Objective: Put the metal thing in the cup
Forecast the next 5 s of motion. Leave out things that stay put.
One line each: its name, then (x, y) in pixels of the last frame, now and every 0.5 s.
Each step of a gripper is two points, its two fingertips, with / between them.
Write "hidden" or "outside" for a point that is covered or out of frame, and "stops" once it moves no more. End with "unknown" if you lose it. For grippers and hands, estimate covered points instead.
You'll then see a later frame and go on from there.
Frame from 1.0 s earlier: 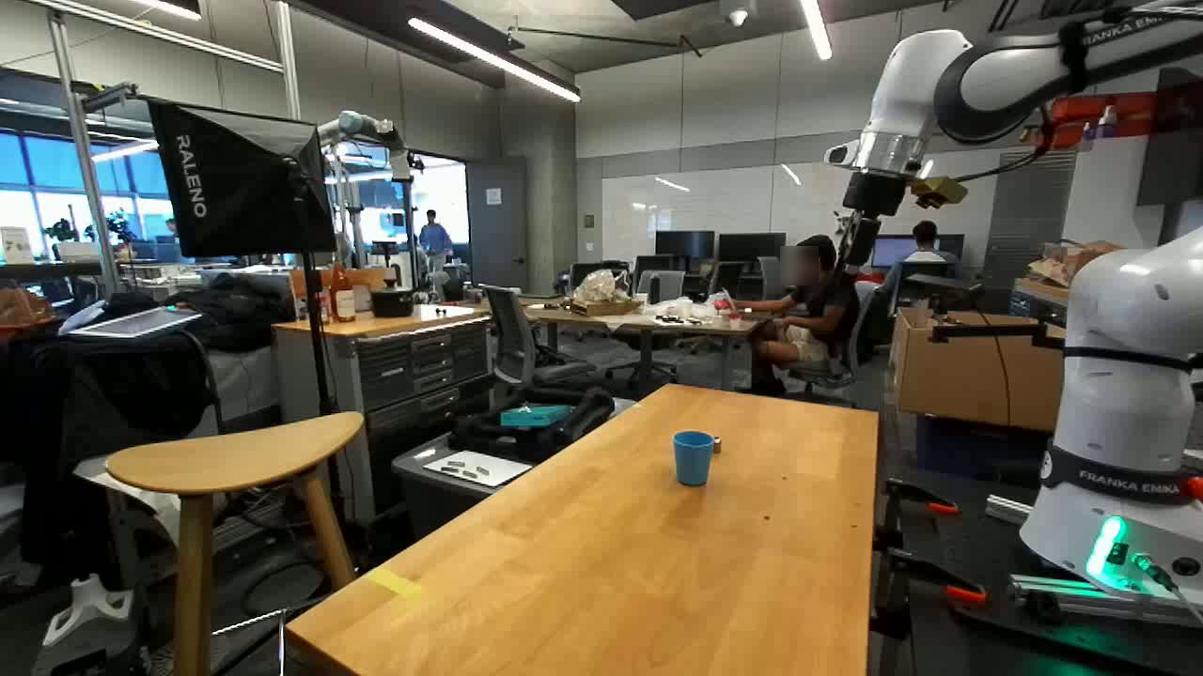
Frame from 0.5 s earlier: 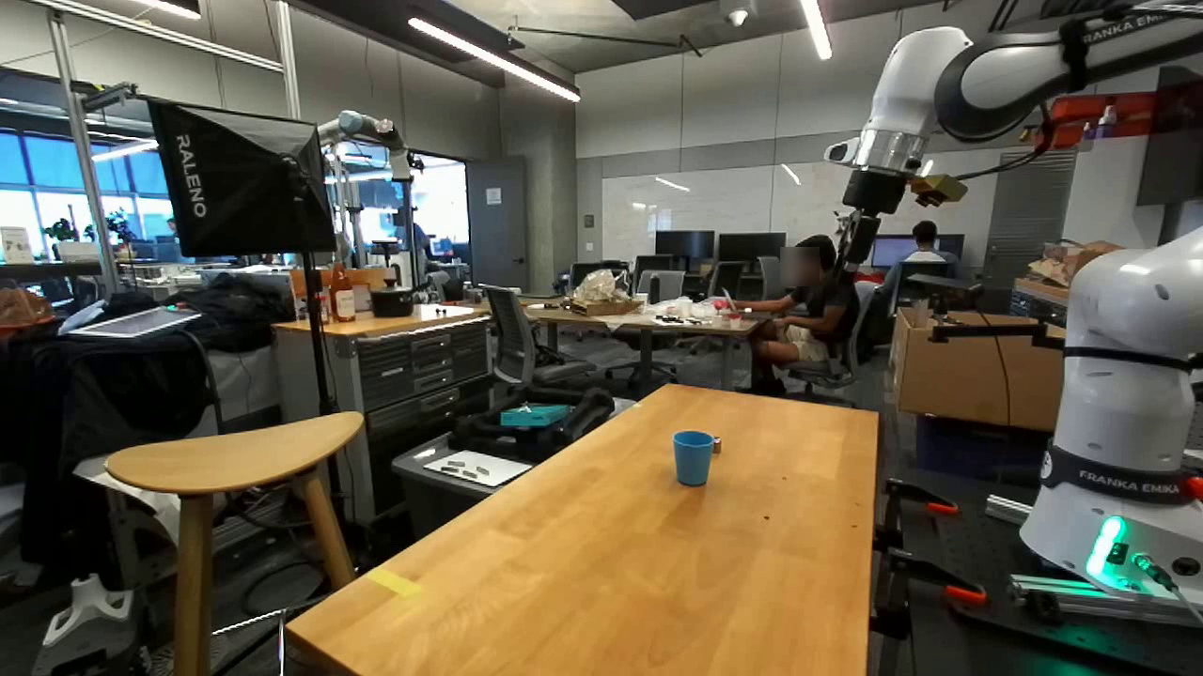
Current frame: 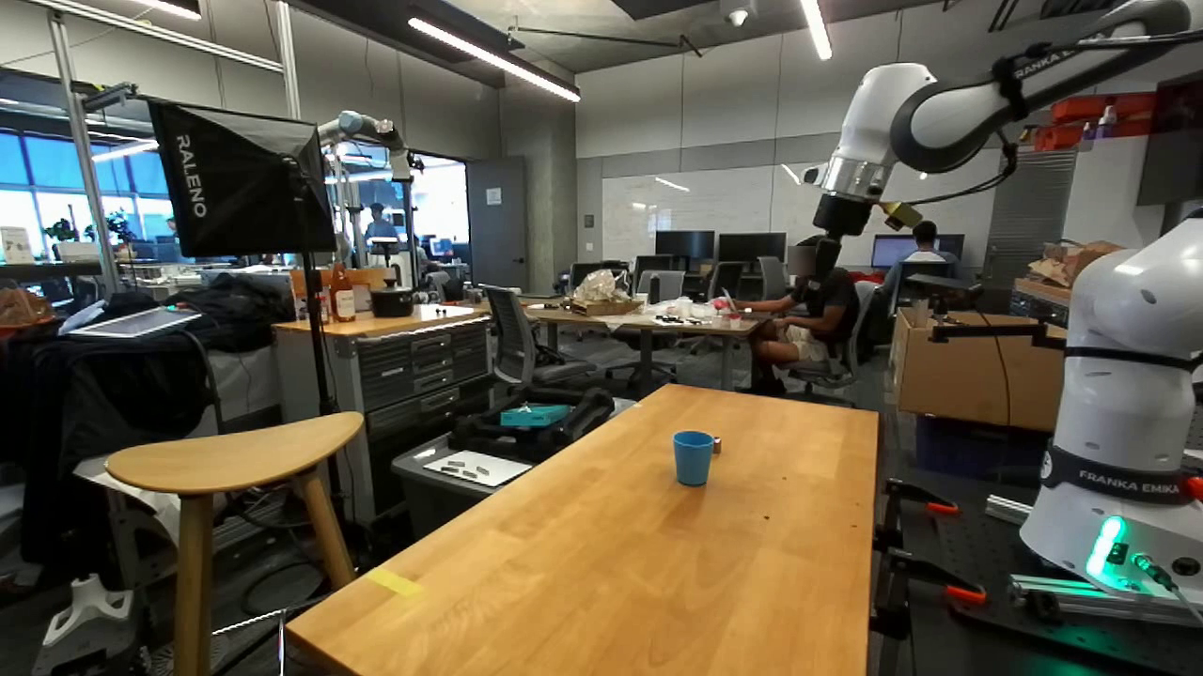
small metal piece: (712, 443) (712, 443) (712, 443) (712, 443) (712, 443) (712, 443) (711, 443) (701, 431) (681, 411) (689, 419) (692, 427)
gripper: (812, 291)/(809, 301) (782, 332)/(770, 345) (762, 381)/(746, 396) (744, 403)/(725, 419) (739, 426)/(720, 443) (727, 435)/(711, 449) (719, 445)/(712, 451) (703, 438)/(697, 443) (683, 407)/(678, 411) (695, 425)/(691, 430) (699, 428)/(695, 435)

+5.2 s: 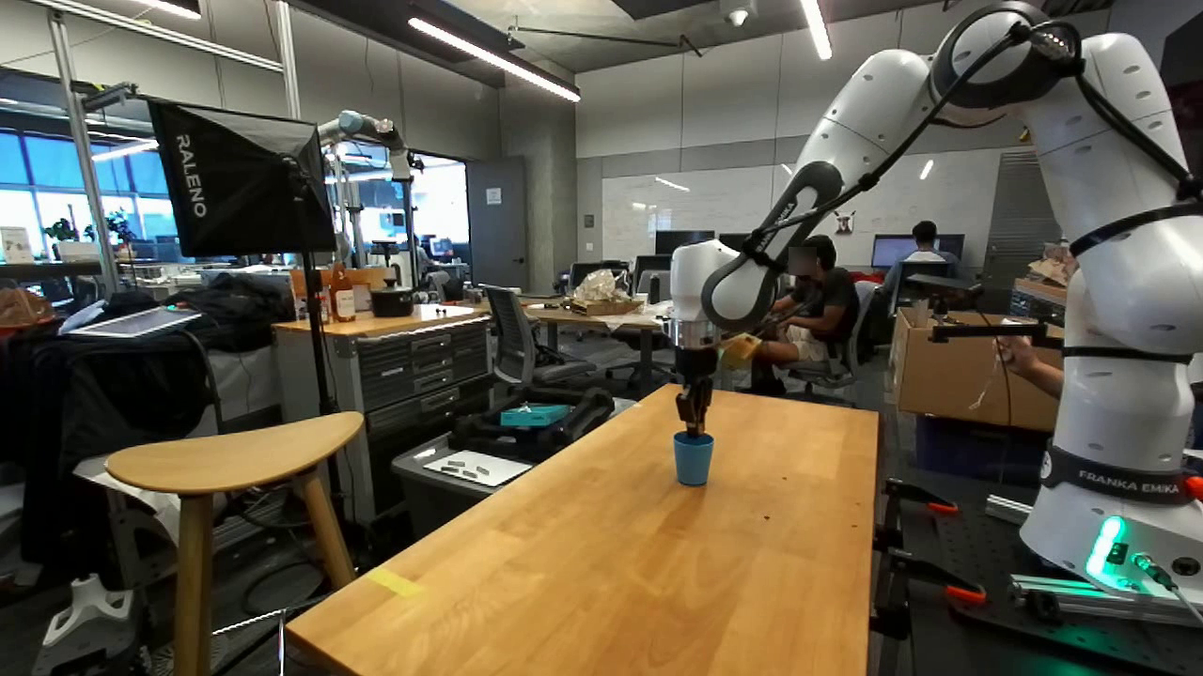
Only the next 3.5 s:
gripper: (699, 431)/(694, 437) (694, 441)/(688, 447) (700, 453)/(695, 460) (700, 454)/(694, 461) (696, 446)/(689, 453) (682, 432)/(681, 433) (674, 403)/(673, 404) (690, 389)/(683, 395)

